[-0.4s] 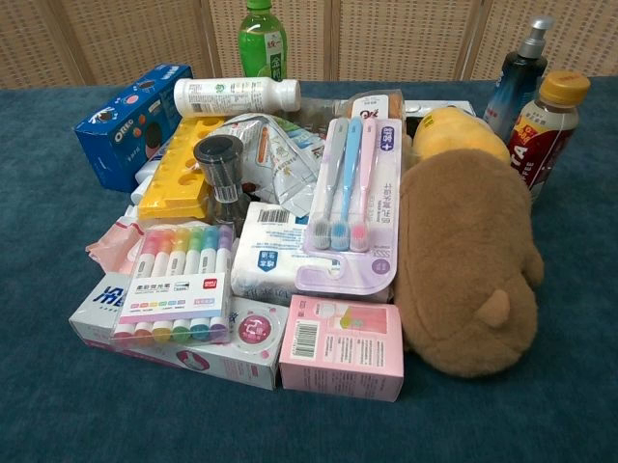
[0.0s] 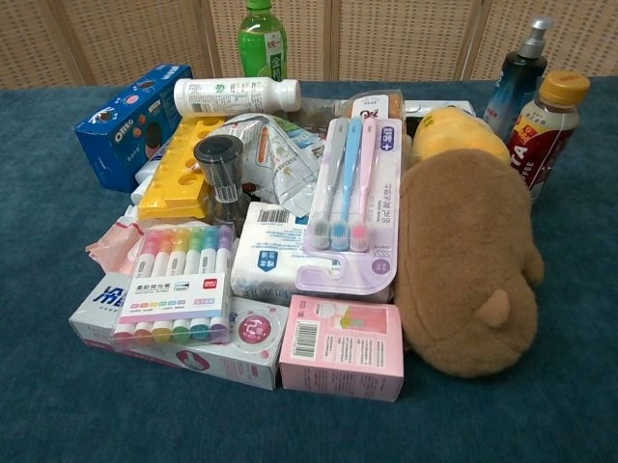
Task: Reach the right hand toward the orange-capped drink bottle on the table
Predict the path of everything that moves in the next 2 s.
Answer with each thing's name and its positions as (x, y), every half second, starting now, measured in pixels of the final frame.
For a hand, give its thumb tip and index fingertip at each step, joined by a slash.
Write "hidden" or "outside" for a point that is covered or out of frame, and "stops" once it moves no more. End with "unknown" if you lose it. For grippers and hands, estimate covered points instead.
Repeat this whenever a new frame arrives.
robot hand: outside outside (614, 141)/(607, 118) (581, 141)/(576, 114) (534, 147)/(529, 113)

